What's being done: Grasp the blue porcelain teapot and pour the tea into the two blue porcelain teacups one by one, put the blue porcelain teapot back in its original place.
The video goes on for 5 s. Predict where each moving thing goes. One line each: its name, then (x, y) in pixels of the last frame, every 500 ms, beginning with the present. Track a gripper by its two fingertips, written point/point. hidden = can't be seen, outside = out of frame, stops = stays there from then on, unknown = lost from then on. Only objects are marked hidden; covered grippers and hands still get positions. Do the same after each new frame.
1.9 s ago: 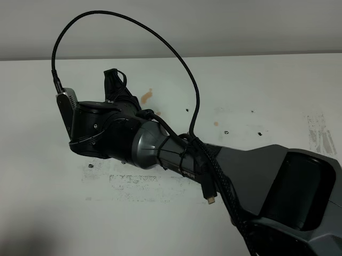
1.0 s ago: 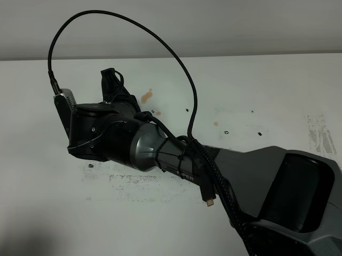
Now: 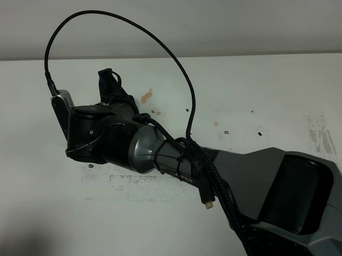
pale blue porcelain teapot: hidden hidden hidden hidden hidden hidden (131, 107) (140, 117) (140, 126) (152, 121) (180, 111)
black robot gripper: (121, 125)/(120, 119) (121, 125)/(120, 119) (121, 125)/(120, 119) (121, 125)/(120, 119) (122, 125)/(121, 120) (133, 121)/(134, 116) (150, 120)/(153, 115) (158, 130)/(161, 126) (158, 139)/(161, 135) (170, 135)/(173, 131) (197, 127)/(201, 124)

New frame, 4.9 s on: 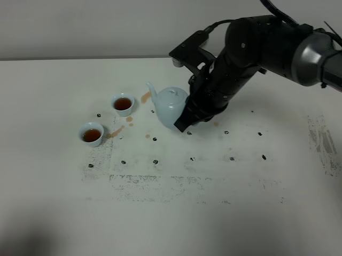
pale blue porcelain teapot: (173, 108) (216, 127) (234, 135) (239, 140) (239, 145) (238, 146) (237, 147) stops
black robot gripper: (190, 124)/(194, 120) (232, 145)/(236, 142) (242, 157)/(247, 156) (244, 162)/(249, 161) (244, 166)/(249, 166) (244, 167)/(250, 166) (244, 168)/(250, 166) (241, 169)/(254, 166) (241, 162)/(256, 161) (241, 154)/(258, 156) (245, 143)/(263, 147)

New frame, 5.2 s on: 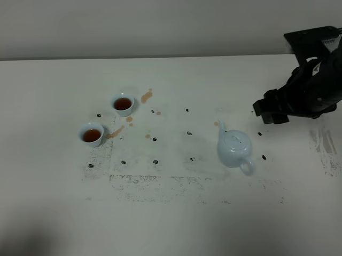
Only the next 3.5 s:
black robot gripper: (265, 121)/(282, 121) (319, 125)/(336, 121) outside outside outside outside outside outside

